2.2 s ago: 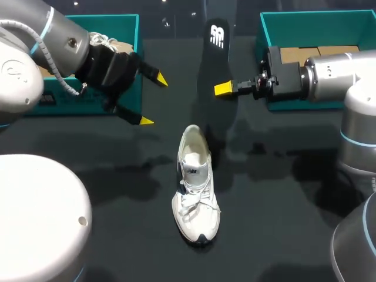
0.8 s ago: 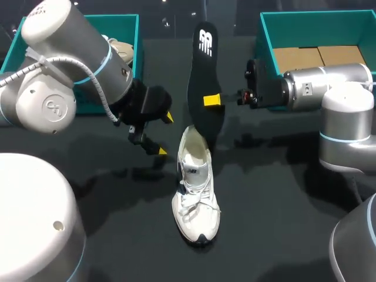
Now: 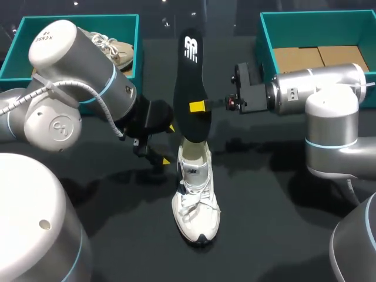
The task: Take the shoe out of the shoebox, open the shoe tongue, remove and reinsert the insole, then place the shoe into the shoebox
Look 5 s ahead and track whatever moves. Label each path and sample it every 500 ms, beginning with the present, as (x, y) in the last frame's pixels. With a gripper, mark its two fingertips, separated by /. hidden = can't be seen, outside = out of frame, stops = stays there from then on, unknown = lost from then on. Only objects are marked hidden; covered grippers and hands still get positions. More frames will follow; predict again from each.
black insole: (192, 88) (190, 92) (191, 95) (192, 98) (192, 103) (192, 108) (192, 113) (192, 122) (192, 131) stops
robot's right gripper: (190, 109)/(190, 109) (187, 113)/(187, 113) (188, 116)/(188, 116) (189, 119)/(189, 119) (189, 125)/(189, 124) (189, 128)/(189, 128) (189, 136)/(189, 135) (189, 145)/(189, 145) (190, 154)/(190, 154) (188, 154)/(188, 153) (187, 153)/(187, 150)

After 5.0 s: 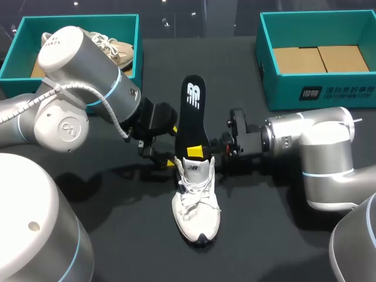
black insole: (192, 130) (193, 130) (193, 132) (194, 148) (194, 149) (193, 149) (194, 160) (193, 162) (194, 166) (195, 172) (195, 177)
robot's right gripper: (187, 153)/(187, 150) (186, 145)/(186, 141) (187, 136)/(187, 135) (188, 154)/(188, 153) (185, 148)/(186, 145) (188, 139)/(188, 138) (187, 156)/(187, 156) (185, 148)/(185, 145) (187, 143)/(187, 143) (186, 155)/(185, 155) (186, 141)/(186, 140)

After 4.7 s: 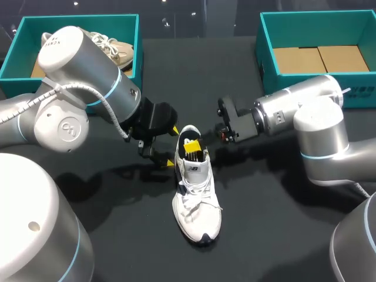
robot's left gripper: (175, 138)/(171, 165) (175, 138)/(171, 165) (175, 138)/(171, 165) (174, 134)/(170, 161) (160, 128)/(153, 155) (144, 120)/(133, 147) (123, 105)/(107, 131) (108, 93)/(88, 117) (106, 92)/(84, 115) (100, 85)/(76, 105) (100, 84)/(76, 105)
robot's right gripper: (184, 150)/(183, 147) (187, 143)/(186, 143) (186, 150)/(185, 149) (188, 141)/(187, 138) (196, 142)/(196, 139) (217, 136)/(218, 135) (234, 126)/(237, 126) (237, 119)/(237, 119) (230, 121)/(230, 121) (217, 128)/(217, 128) (205, 134)/(205, 134)

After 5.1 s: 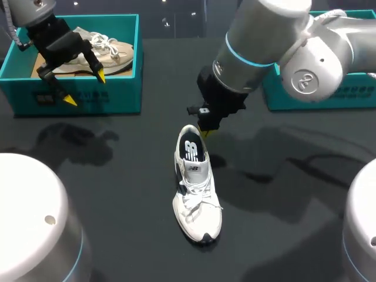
robot's right gripper: (201, 135)/(201, 135) (196, 142)/(196, 142) (197, 150)/(197, 150) (197, 155)/(197, 155) (189, 144)/(189, 144) (188, 147)/(188, 147) (189, 156)/(189, 156) (191, 155)/(191, 155) (197, 160)/(197, 160) (186, 159)/(186, 159) (188, 157)/(188, 157)

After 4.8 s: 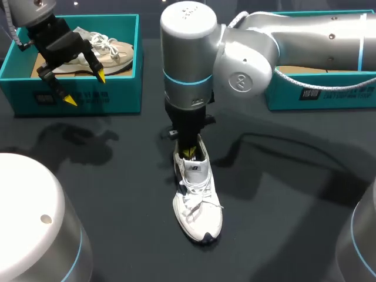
robot's right gripper: (187, 155)/(187, 155) (188, 162)/(190, 161) (184, 167)/(195, 164) (176, 172)/(206, 165) (174, 174)/(206, 166) (177, 179)/(210, 172) (183, 197)/(218, 193) (197, 203)/(213, 201) (192, 178)/(204, 174) (190, 171)/(199, 168) (189, 165)/(197, 163)

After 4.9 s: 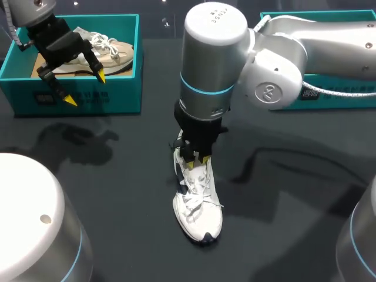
robot's right gripper: (190, 166)/(198, 163) (188, 158)/(195, 154) (188, 143)/(199, 129) (192, 146)/(194, 120) (181, 139)/(181, 112) (185, 143)/(184, 116) (190, 148)/(189, 123) (190, 150)/(189, 128) (188, 149)/(187, 135) (189, 147)/(189, 138) (188, 140)/(188, 136)

